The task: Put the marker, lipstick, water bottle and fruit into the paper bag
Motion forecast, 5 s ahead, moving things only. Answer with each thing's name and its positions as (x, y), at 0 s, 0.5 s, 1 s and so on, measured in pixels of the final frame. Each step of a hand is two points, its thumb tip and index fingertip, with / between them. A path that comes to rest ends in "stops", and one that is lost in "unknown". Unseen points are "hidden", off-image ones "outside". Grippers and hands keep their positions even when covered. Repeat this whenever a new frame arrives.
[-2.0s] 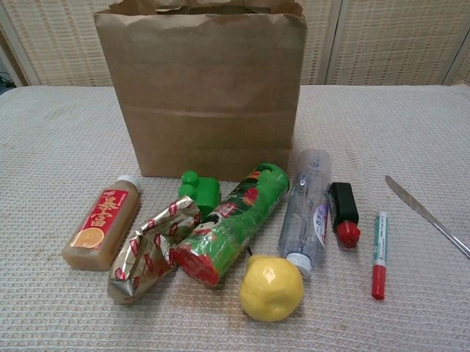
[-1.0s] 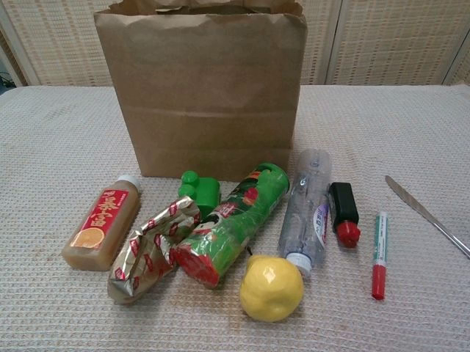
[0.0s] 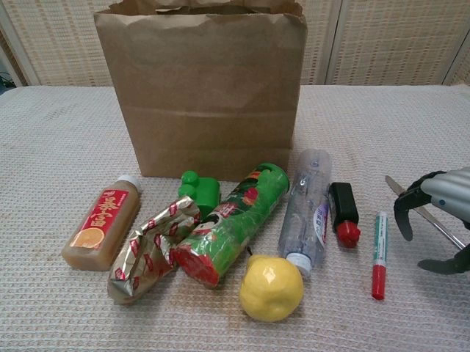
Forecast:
marker with red cap: (380, 255) (380, 255) (376, 256) (376, 255) (384, 251) (382, 201) (368, 137) hidden hidden hidden hidden
right robot hand: (420, 265)/(409, 238) (399, 252)/(386, 228) (385, 254)/(366, 228) (382, 257)/(368, 236) (389, 255)/(381, 240) (386, 208)/(382, 192) (371, 145)/(372, 128) outside (239, 10)/(220, 4) outside outside

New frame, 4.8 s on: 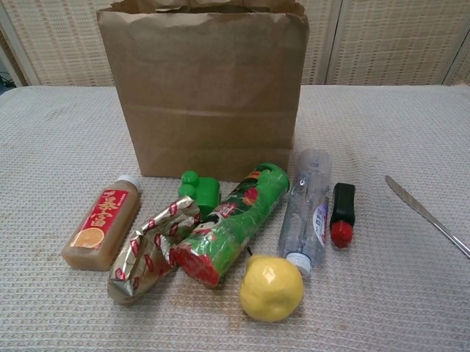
small black bottle with red cap: (342, 215) (342, 215) (342, 215) (343, 215) (346, 222) (347, 224) (347, 224) (361, 230) (356, 132) hidden hidden
right robot hand: outside (451, 216)/(378, 151) (419, 236)/(351, 172) (402, 247)/(337, 183) (436, 253)/(358, 182) (417, 246)/(342, 187) (393, 253)/(330, 205) (379, 242)/(351, 219) (368, 144)/(354, 116) outside outside

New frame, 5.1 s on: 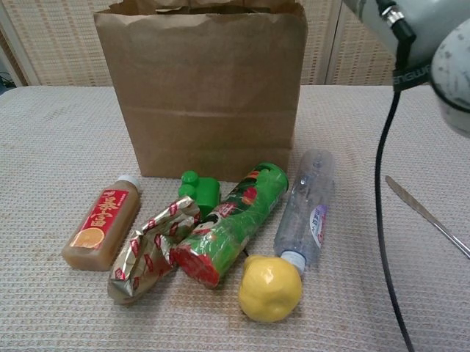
clear plastic water bottle: (305, 212) (305, 212) (305, 212) (305, 212) (305, 212) (305, 212) (310, 208) (322, 192) (319, 1) (278, 2) (236, 3)
yellow pear: (269, 288) (269, 288) (269, 288) (269, 288) (269, 288) (269, 288) (279, 285) (278, 285) (289, 274) stops
right robot hand: outside (232, 3)/(219, 0) outside outside (398, 244)/(314, 185) (367, 249)/(284, 193) (344, 234)/(290, 197) (342, 209)/(303, 179) (345, 9)/(301, 0) outside outside

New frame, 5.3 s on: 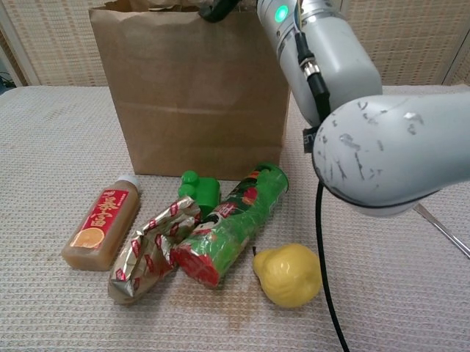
yellow pear: (289, 274) (289, 274) (289, 274) (289, 274) (289, 274) (289, 275) (296, 164) (305, 26) hidden (242, 1) hidden
right robot hand: (204, 16)/(184, 0) outside (356, 117)/(358, 54) (373, 275)/(301, 192) (349, 316)/(269, 235) (325, 321)/(255, 255) (304, 214)/(253, 149) (283, 79)/(254, 10) outside (235, 13)/(217, 0) (266, 4)/(251, 0)

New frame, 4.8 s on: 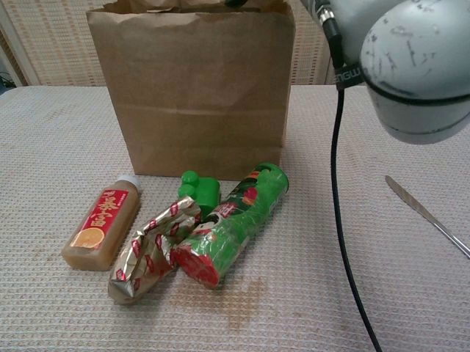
gold foil snack packet: (152, 249) (152, 249) (152, 249) (152, 249) (152, 249) (152, 248) (155, 241) (154, 226) (149, 215) (152, 204) (147, 201)
green toy block: (200, 194) (200, 194) (200, 194) (200, 194) (200, 194) (200, 193) (200, 190) (203, 183) (205, 181) (210, 179) (209, 180)
juice bottle with red label: (103, 225) (103, 225) (103, 225) (103, 225) (103, 225) (103, 225) (103, 225) (102, 225) (100, 225) (98, 226) (90, 230)
right robot hand: (228, 3)/(213, 0) (323, 6)/(308, 0) outside outside outside outside outside outside outside outside outside
left robot hand: outside outside outside outside (14, 289)/(75, 220) (78, 297)/(158, 233) (130, 282)/(200, 231) (147, 256)/(207, 215) (139, 234)/(190, 191) (143, 218)/(183, 185) (134, 213)/(159, 200)

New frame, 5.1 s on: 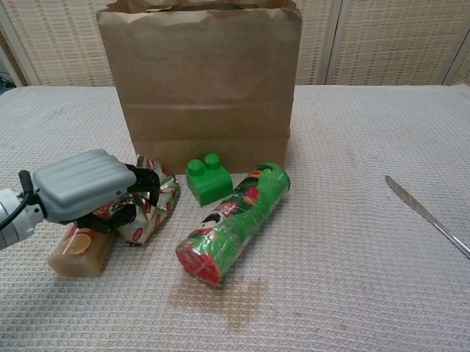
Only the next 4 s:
gold foil snack packet: (145, 200) (109, 182) (56, 111) (26, 48) hidden (185, 1) hidden hidden hidden
left robot hand: (132, 212)/(154, 202) (94, 180)/(114, 173) (36, 97)/(56, 90) (0, 33)/(18, 22) outside outside (189, 2)/(209, 0) outside outside

